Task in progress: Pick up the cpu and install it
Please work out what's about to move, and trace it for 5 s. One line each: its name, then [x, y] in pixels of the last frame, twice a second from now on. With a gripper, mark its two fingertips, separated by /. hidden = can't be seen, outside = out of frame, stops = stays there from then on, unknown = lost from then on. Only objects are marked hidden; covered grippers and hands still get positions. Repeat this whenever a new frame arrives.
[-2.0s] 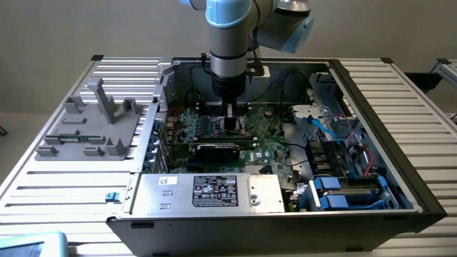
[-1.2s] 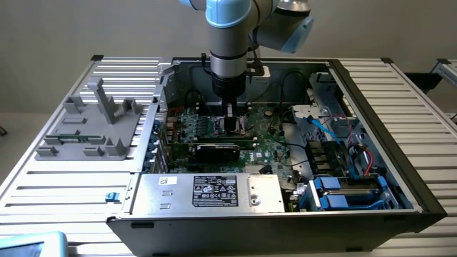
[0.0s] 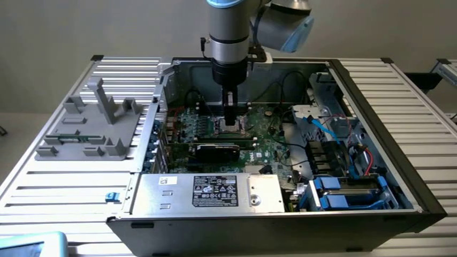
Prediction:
gripper: [230, 125]/[229, 110] [231, 118]/[230, 103] [233, 112]/[232, 97] [237, 106]/[236, 91] [238, 106]/[236, 91] [238, 106]/[236, 91] [238, 106]/[236, 91] [237, 105]/[236, 94] [237, 102]/[237, 98] [242, 100]/[242, 99] [251, 100]/[251, 99]

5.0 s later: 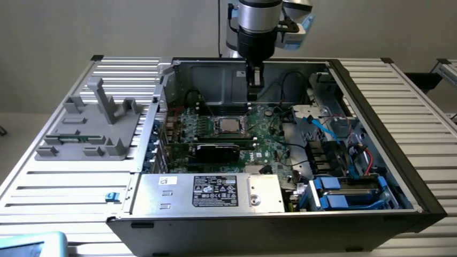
metal CPU socket retention plate: [246, 117] [246, 117] [246, 117] [246, 117] [246, 117] [246, 117] [246, 117] [245, 117] [242, 117] [238, 117] [234, 120]
gripper: [251, 100]/[251, 99] [260, 100]/[260, 100] [269, 102]/[269, 102] [272, 105]/[272, 105] [272, 108]/[272, 108] [272, 111]/[271, 110] [271, 113]/[271, 113] [263, 114]/[263, 114] [254, 114]/[254, 114] [245, 114]/[245, 114] [236, 114]/[236, 114]

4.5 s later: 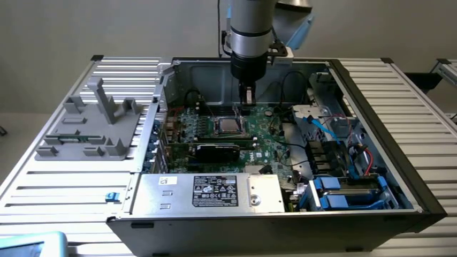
metal CPU socket retention plate: [238, 117] [234, 120] [231, 122] stops
gripper: [245, 114]/[245, 114] [236, 114]/[236, 114] [228, 115]/[228, 115] [221, 117]/[221, 117] [218, 120]/[218, 120] [217, 122]/[217, 122] [217, 124]/[217, 124] [216, 125]/[216, 124] [214, 125]/[214, 125] [210, 124]/[210, 124] [206, 118]/[206, 118]

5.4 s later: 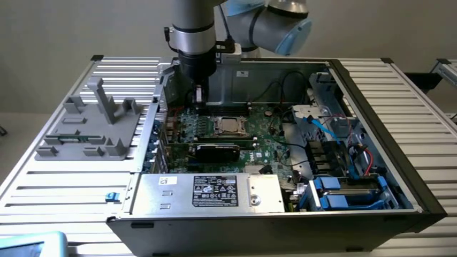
gripper: [204, 113]/[204, 113] [203, 106]/[203, 106] [203, 99]/[203, 99] [203, 98]/[203, 98] stops

